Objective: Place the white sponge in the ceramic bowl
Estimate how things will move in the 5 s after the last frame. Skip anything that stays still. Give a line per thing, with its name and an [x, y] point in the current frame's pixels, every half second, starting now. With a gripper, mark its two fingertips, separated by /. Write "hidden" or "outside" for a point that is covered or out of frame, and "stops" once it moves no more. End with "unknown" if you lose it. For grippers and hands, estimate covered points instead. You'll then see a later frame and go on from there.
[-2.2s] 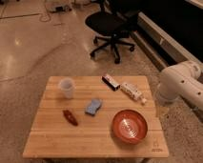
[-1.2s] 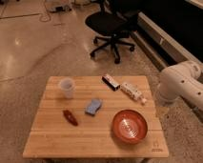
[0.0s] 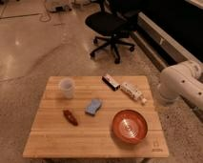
robot's right gripper: [157, 114]/[153, 103] [157, 114]/[153, 102] [156, 114]/[153, 102] [153, 113]/[149, 101] [154, 113]/[150, 101] [154, 112]/[150, 101] [149, 111]/[145, 99] [153, 111]/[149, 99] [144, 110]/[140, 98] [149, 110]/[144, 98] [140, 108]/[135, 97]

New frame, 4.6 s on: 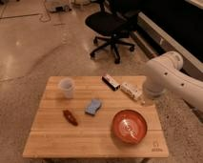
robot's right gripper: [146, 109]/[141, 98] [140, 107]/[135, 96] [141, 108]/[136, 97] [141, 108]/[136, 97] [141, 106]/[136, 96] [139, 105]/[134, 95] [141, 105]/[136, 94] [138, 104]/[132, 94] [131, 103]/[126, 93] [127, 102]/[121, 92] [118, 102]/[113, 92]

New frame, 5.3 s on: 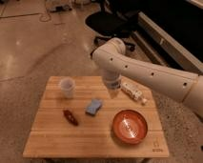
robot's right gripper: [114, 101]/[109, 92] [109, 101]/[104, 92] [107, 103]/[102, 94] [101, 104]/[96, 95] [100, 105]/[96, 96] [100, 106]/[96, 97] [98, 105]/[93, 97] [98, 107]/[93, 98] [97, 108]/[92, 99] [96, 108]/[91, 100] [98, 109]/[93, 101]

